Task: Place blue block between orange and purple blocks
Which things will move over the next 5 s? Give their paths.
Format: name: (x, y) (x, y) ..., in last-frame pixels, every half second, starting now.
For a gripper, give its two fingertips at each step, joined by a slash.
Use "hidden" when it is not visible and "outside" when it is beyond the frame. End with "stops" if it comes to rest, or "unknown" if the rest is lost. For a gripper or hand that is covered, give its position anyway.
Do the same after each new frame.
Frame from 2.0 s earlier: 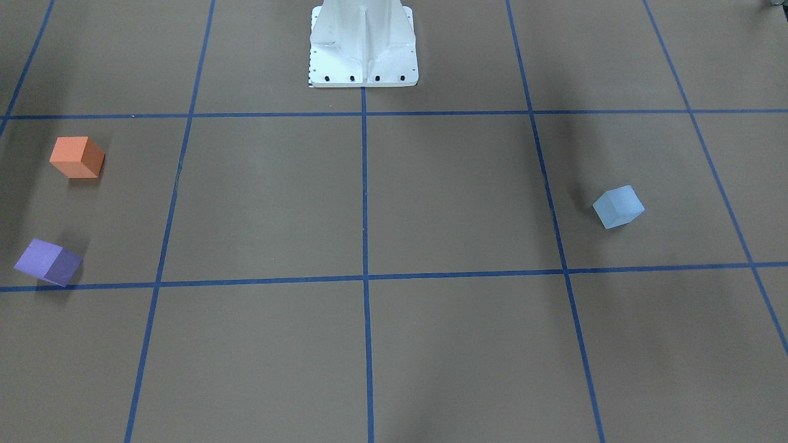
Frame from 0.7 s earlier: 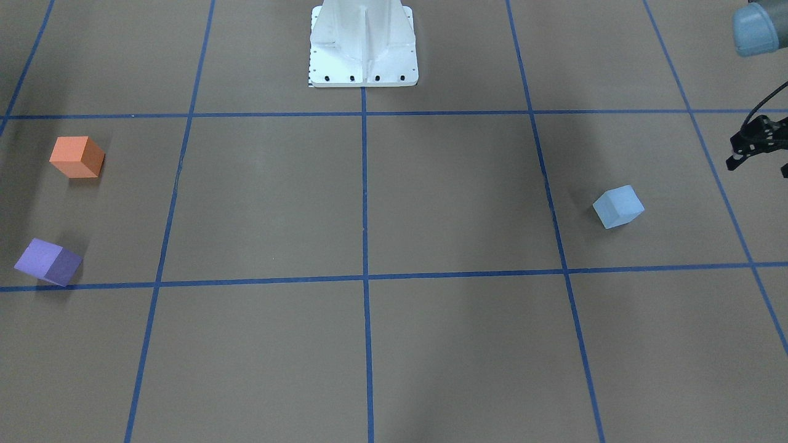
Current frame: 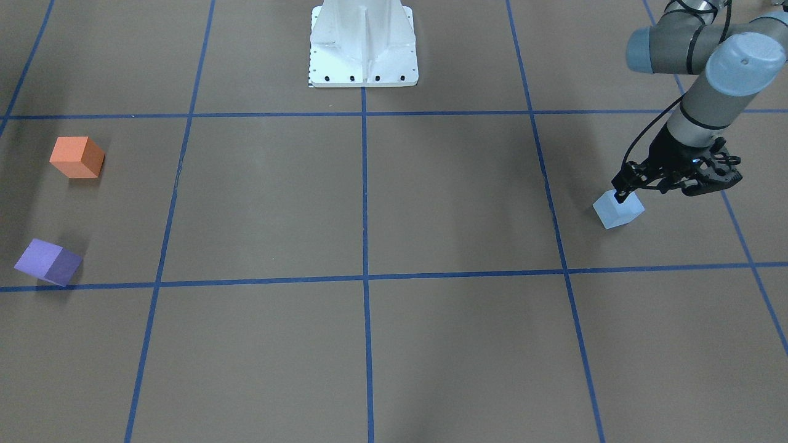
light blue block: (618, 207) (618, 207) (592, 206) (521, 204) (450, 203) (400, 203) (384, 206) (368, 209) stops
robot's left gripper: (664, 193)/(624, 201) (643, 200)/(604, 210) (630, 210)/(598, 217) (609, 197)/(585, 201) (513, 198)/(486, 200) (399, 210)/(371, 211) (378, 218)/(352, 219) (383, 216)/(348, 218) (402, 218)/(356, 222) (521, 220)/(473, 220) (670, 194)/(620, 190)
robot's right gripper: outside outside outside outside outside outside outside (58, 127)/outside (144, 123)/(82, 133) (284, 132)/(225, 138) (364, 172)/(313, 178)

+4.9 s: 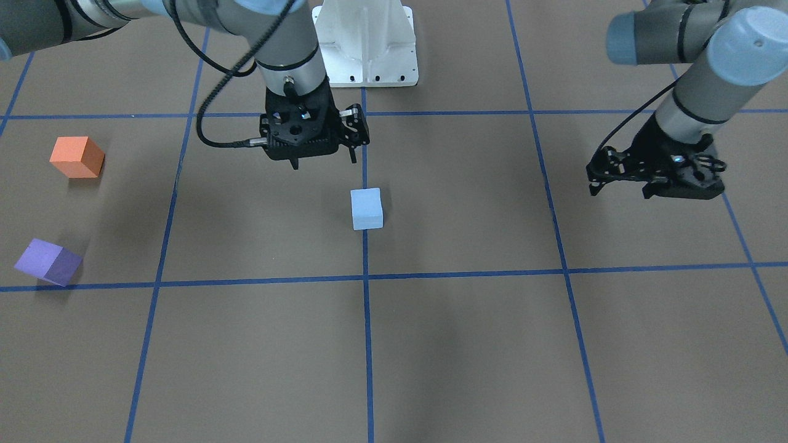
light blue block: (367, 209) (367, 209) (367, 209) (366, 209) (275, 211) (184, 214) (102, 215) (40, 214) (54, 204) (63, 200) (64, 200)
robot's left gripper: (641, 198)/(592, 195) (778, 185)/(723, 182) outside/(761, 192) outside outside outside outside stops
robot's right gripper: (352, 161)/(299, 167) (390, 199)/(343, 205) (386, 206)/(343, 211) (383, 202)/(346, 206) (348, 202)/(321, 204) (199, 197)/(166, 202) (85, 210)/(52, 215) (56, 205)/(27, 207) (66, 196)/(39, 196) (86, 191)/(60, 191) (83, 192)/(50, 193)

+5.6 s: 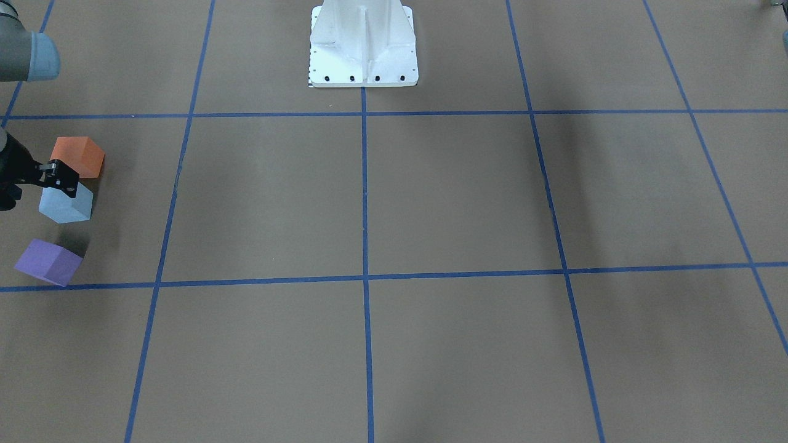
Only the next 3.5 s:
robot's right gripper: (49, 190)/outside outside outside outside outside outside outside outside

